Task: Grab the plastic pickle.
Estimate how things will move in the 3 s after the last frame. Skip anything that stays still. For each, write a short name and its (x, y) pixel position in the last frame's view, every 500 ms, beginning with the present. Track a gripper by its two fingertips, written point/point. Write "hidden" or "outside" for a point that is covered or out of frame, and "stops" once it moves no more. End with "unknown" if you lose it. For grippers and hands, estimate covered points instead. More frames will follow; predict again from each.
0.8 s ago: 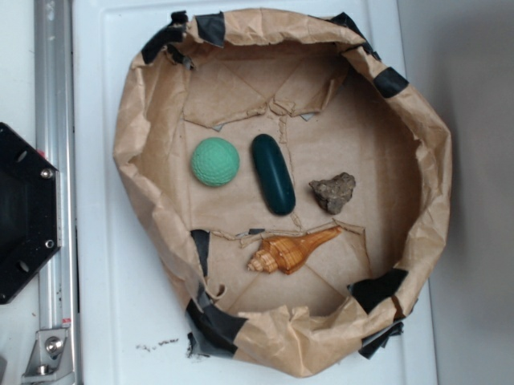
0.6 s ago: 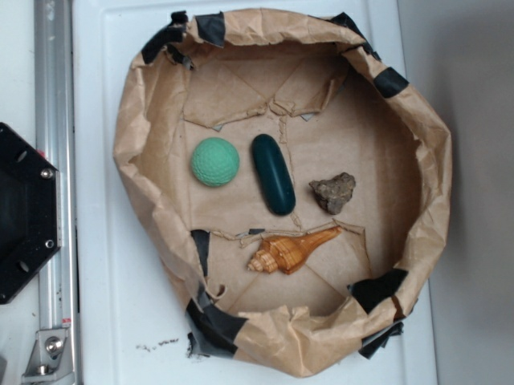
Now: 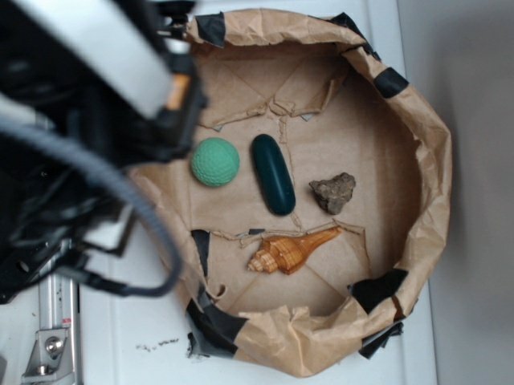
dark green plastic pickle: (273, 174) (273, 174) (273, 174) (273, 174) hidden (279, 159) (287, 132)
black robot gripper: (76, 152)/(153, 124) (168, 138)/(242, 115) (236, 133)/(305, 113) (259, 148)/(318, 131) (257, 179)/(290, 169) (261, 166)/(297, 156) (267, 137)/(307, 126)

